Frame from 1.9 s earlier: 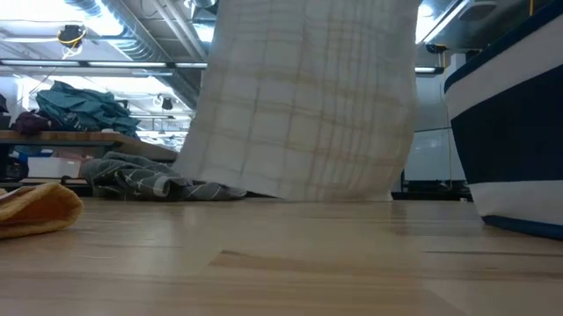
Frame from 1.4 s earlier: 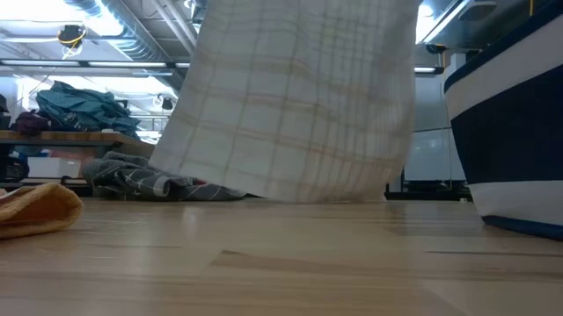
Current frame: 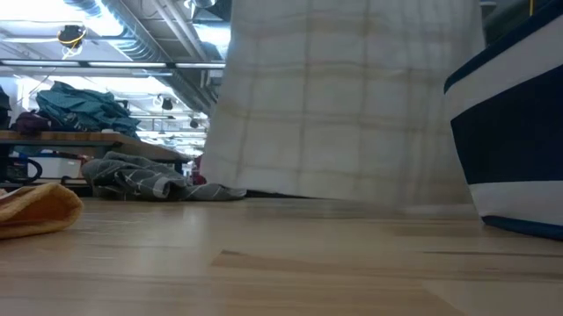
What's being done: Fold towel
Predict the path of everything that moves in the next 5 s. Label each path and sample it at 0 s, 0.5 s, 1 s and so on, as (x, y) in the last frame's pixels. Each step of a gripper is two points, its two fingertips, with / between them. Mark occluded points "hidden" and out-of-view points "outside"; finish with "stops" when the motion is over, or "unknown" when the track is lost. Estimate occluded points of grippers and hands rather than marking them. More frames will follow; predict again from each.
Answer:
white plaid towel: (350, 92) (361, 97) (336, 105) (327, 116) (331, 124) (339, 123) (344, 114) (345, 107) (343, 110) (339, 119) (333, 129)
robot's left gripper: outside outside outside outside (267, 5)/(267, 5) (256, 10)/(256, 10) outside outside (231, 12)/(231, 12) (221, 10)/(221, 10) (218, 18)/(218, 18)
robot's right gripper: outside outside outside (422, 9)/(422, 9) (437, 54)/(437, 54) (462, 60)/(462, 60) (497, 55)/(497, 55) (509, 42)/(509, 42) (487, 29)/(487, 29) (469, 50)/(469, 50) (456, 79)/(456, 79)

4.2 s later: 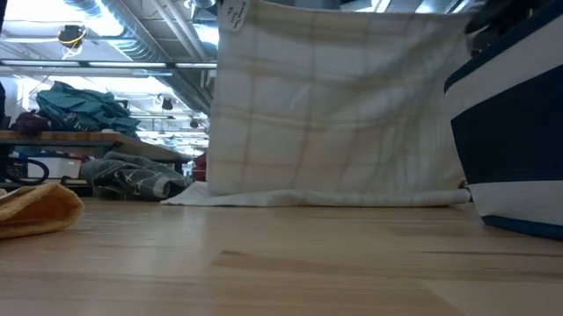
white plaid towel: (342, 112) (336, 123) (330, 133) (326, 145) (319, 156) (311, 167) (304, 177) (306, 181) (310, 187) stops
robot's left gripper: (232, 10)/(232, 10) (217, 13)/(217, 13) (220, 23)/(220, 23) (217, 56)/(217, 56) (226, 99)/(226, 99) (219, 118)/(219, 118) (216, 118)/(222, 121) (205, 120)/(212, 124) (206, 134)/(213, 136) (209, 136)/(216, 136) (181, 155)/(189, 156)
robot's right gripper: (465, 34)/(465, 35) (461, 59)/(461, 59) (454, 82)/(454, 82) (453, 114)/(453, 114) (451, 134)/(451, 134) (440, 150)/(441, 150) (443, 150)/(448, 148) (440, 152)/(445, 151) (444, 153)/(449, 155) (447, 158)/(452, 160) (450, 174)/(455, 176)

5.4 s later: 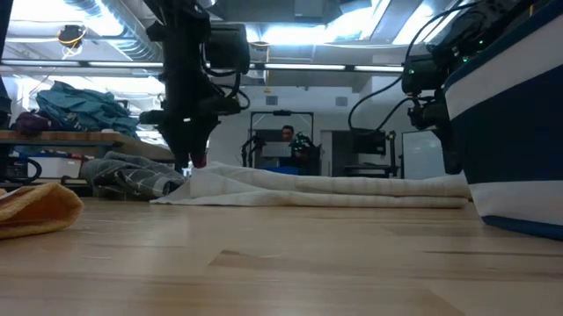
white plaid towel: (311, 189) (311, 189) (310, 189) (302, 189) (297, 185) (297, 186) (297, 186) (297, 186) (296, 186) stops
grey checked towel: (151, 179) (151, 179) (150, 179) (142, 178) (138, 178) stops
robot's left gripper: (188, 167)/(199, 167) (191, 176)/(201, 175) (194, 176)/(195, 176) (167, 156)/(167, 156) (170, 133)/(170, 133) (170, 138)/(170, 138) (170, 138)/(170, 138) (169, 138)/(169, 138) (168, 137)/(168, 137) (168, 137)/(168, 137) (149, 139)/(149, 139)
robot's right gripper: (450, 174)/(455, 176) (450, 174)/(455, 176) (450, 174)/(454, 176) (450, 174)/(454, 176) (422, 168)/(426, 170) (406, 163)/(410, 165) (404, 184)/(419, 189) (402, 185)/(418, 189) (398, 198)/(414, 203) (395, 197)/(405, 200) (407, 201)/(407, 201)

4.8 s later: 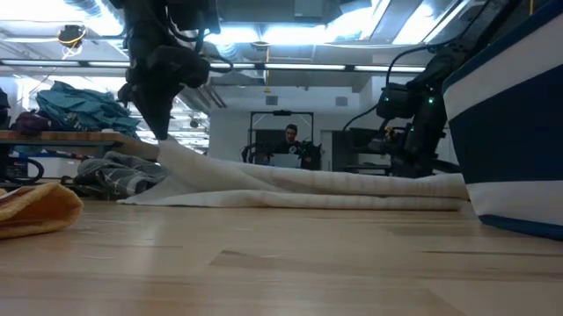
robot's left gripper: (162, 138)/(162, 138) (140, 139)/(140, 139) (134, 138)/(134, 138) (133, 139)/(136, 138) (134, 139)/(137, 138) (143, 139)/(146, 137) (149, 139)/(152, 137) (157, 138)/(161, 137) (189, 132)/(193, 130) (198, 150)/(201, 148) (233, 183)/(238, 182)
robot's right gripper: (402, 199)/(403, 200) (410, 202)/(411, 202) (410, 202)/(414, 202) (407, 201)/(416, 203) (407, 201)/(416, 203) (407, 201)/(417, 203) (407, 201)/(417, 203) (408, 201)/(418, 203) (406, 202)/(414, 203) (389, 170)/(395, 174) (411, 163)/(415, 166)

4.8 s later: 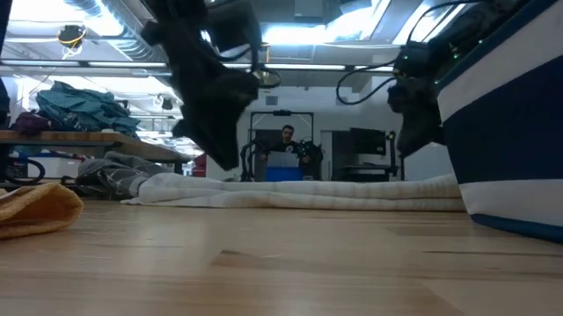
grey checked towel: (135, 178) (135, 178) (135, 178) (135, 178) (135, 178) (135, 178) (135, 178) (135, 178) (130, 179) (125, 179) (120, 180)
robot's left gripper: (231, 170)/(235, 168) (234, 194)/(239, 193) (237, 172)/(243, 169) (165, 170)/(169, 170) (182, 177)/(186, 178) (178, 191)/(181, 192) (212, 188)/(216, 187) (227, 173)/(231, 174) (214, 184)/(218, 184) (206, 204)/(210, 204) (247, 186)/(252, 184)
robot's right gripper: (399, 151)/(403, 157) (407, 171)/(411, 172) (406, 175)/(410, 177) (408, 176)/(412, 178) (423, 180)/(430, 182) (431, 195)/(439, 196) (390, 180)/(398, 182) (405, 186)/(411, 190) (422, 211)/(429, 210) (398, 203)/(406, 203) (366, 189)/(374, 193)

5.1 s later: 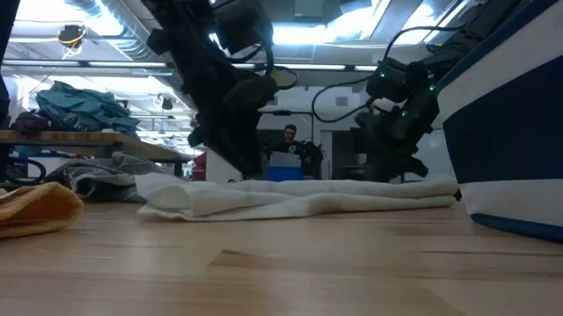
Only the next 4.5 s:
white plaid towel: (295, 197) (300, 198) (306, 199) (304, 199) (304, 200) (292, 204) (308, 211) (324, 213) stops
robot's left gripper: (253, 175)/(258, 173) (238, 174)/(242, 174) (226, 181)/(230, 181) (234, 195)/(238, 195) (235, 194)/(239, 195) (231, 211)/(235, 212) (236, 216)/(241, 215) (269, 149)/(274, 144) (268, 126)/(271, 123) (237, 146)/(239, 144)
robot's right gripper: (361, 183)/(368, 189) (397, 193)/(404, 198) (405, 200)/(412, 200) (359, 175)/(365, 178) (421, 197)/(428, 197) (408, 209)/(415, 208) (367, 199)/(373, 199) (342, 156)/(347, 160) (361, 124)/(366, 130) (401, 127)/(405, 135)

